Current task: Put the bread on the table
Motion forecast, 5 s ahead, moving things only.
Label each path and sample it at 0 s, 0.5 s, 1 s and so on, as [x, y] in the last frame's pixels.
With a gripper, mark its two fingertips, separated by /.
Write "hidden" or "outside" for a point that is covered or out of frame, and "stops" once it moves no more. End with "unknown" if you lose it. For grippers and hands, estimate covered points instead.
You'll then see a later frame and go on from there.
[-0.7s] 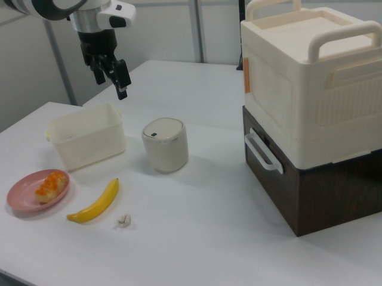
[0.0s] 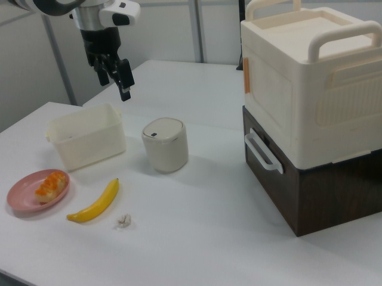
gripper: [126, 100]/[107, 86] [131, 100]/[108, 89] [134, 101]/[109, 93] [134, 102]/[107, 95] [132, 108]/[104, 103] [113, 109]/[86, 106] [80, 132]/[59, 134] [66, 156]/[46, 159] [56, 174]/[37, 180] [63, 184]/[45, 192] [60, 192]/[54, 195]

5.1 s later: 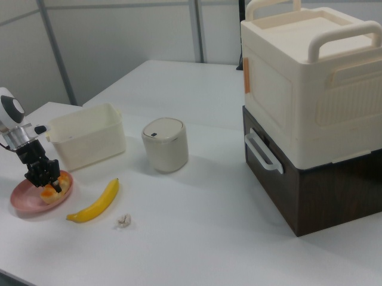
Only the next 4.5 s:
bread with orange topping: [55, 188] [80, 171] [104, 159] [120, 172] [136, 185] [148, 195] stops
gripper: [60, 193]/[54, 195] [65, 168]/[63, 169] [113, 165]/[111, 165] [145, 188]/[143, 188] [157, 189]/[146, 187] [166, 163]/[153, 159] [143, 111]/[129, 102] [125, 95]/[110, 86] [119, 98]/[103, 85] [119, 103]/[101, 89]

